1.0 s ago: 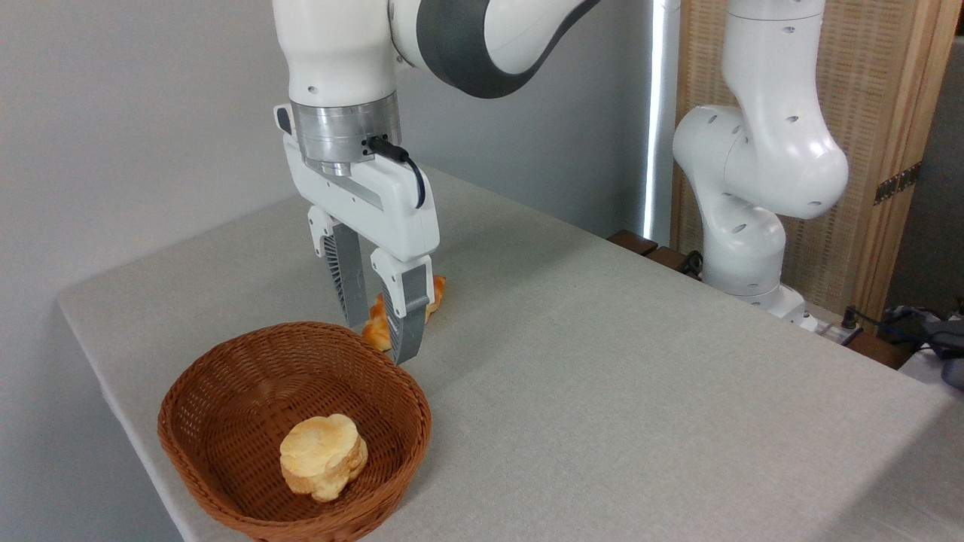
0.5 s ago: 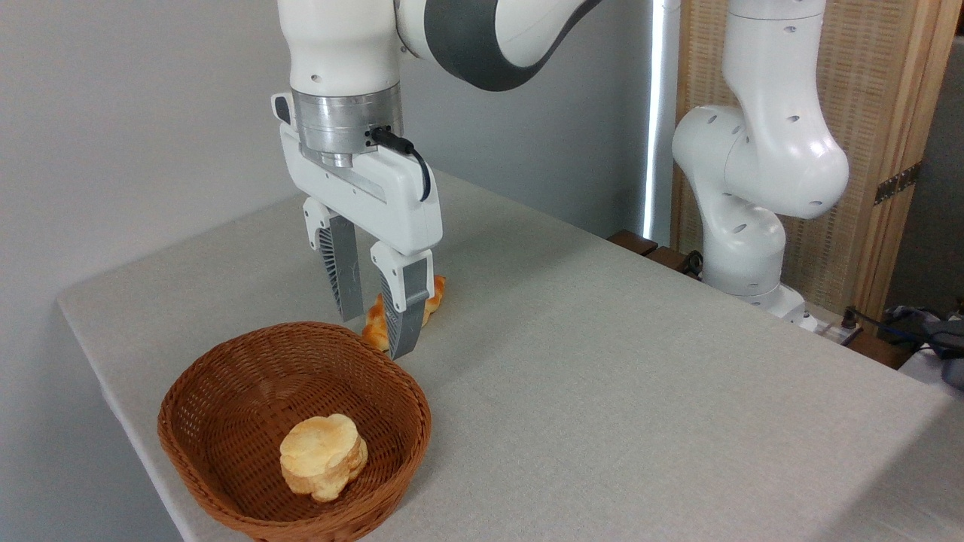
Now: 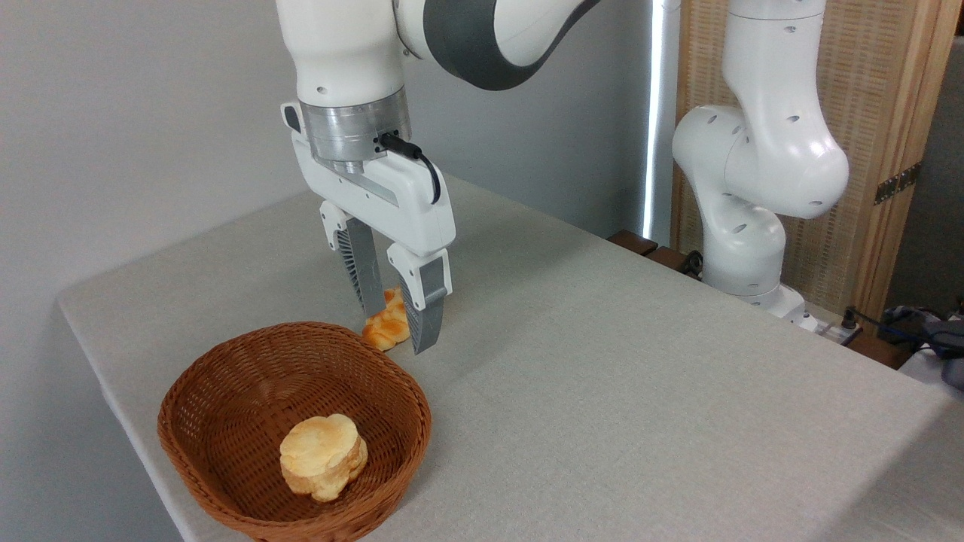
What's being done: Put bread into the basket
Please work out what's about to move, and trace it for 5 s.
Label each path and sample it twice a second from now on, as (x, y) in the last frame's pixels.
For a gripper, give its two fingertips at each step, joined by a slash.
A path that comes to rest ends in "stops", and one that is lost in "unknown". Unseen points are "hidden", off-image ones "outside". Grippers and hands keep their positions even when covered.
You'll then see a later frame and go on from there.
braided golden bread: (404, 313) (404, 313) (404, 313) (404, 313) (404, 313) (404, 313) (404, 313) (403, 313) (399, 306) (390, 289) (342, 288)
robot gripper: (374, 316)/(420, 354) (374, 316)/(419, 353) (354, 286)/(399, 313) (357, 296)/(400, 320) (359, 319)/(399, 343) (358, 322)/(397, 346) (361, 323)/(400, 346) (369, 326)/(401, 345) (368, 318)/(393, 332) (359, 296)/(384, 310) (309, 291)/(337, 308)

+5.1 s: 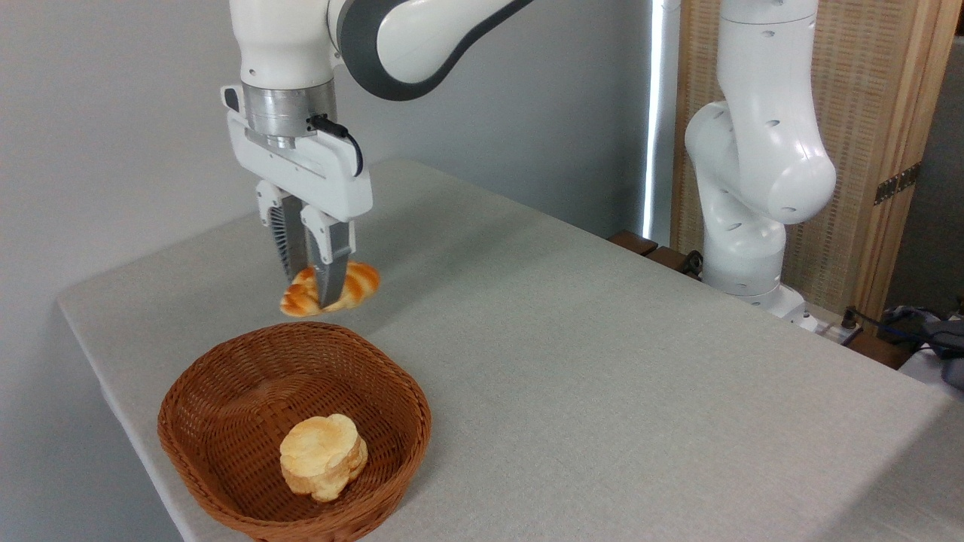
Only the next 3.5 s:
braided golden bread: (330, 289) (265, 321) (260, 378) (259, 404) (257, 420) stops
robot gripper: (297, 291)/(325, 309) (226, 319)/(261, 342) (221, 377)/(254, 403) (217, 387)/(256, 420) (212, 381)/(257, 420) (239, 360)/(287, 398) (273, 336)/(324, 369) (308, 312)/(360, 341)

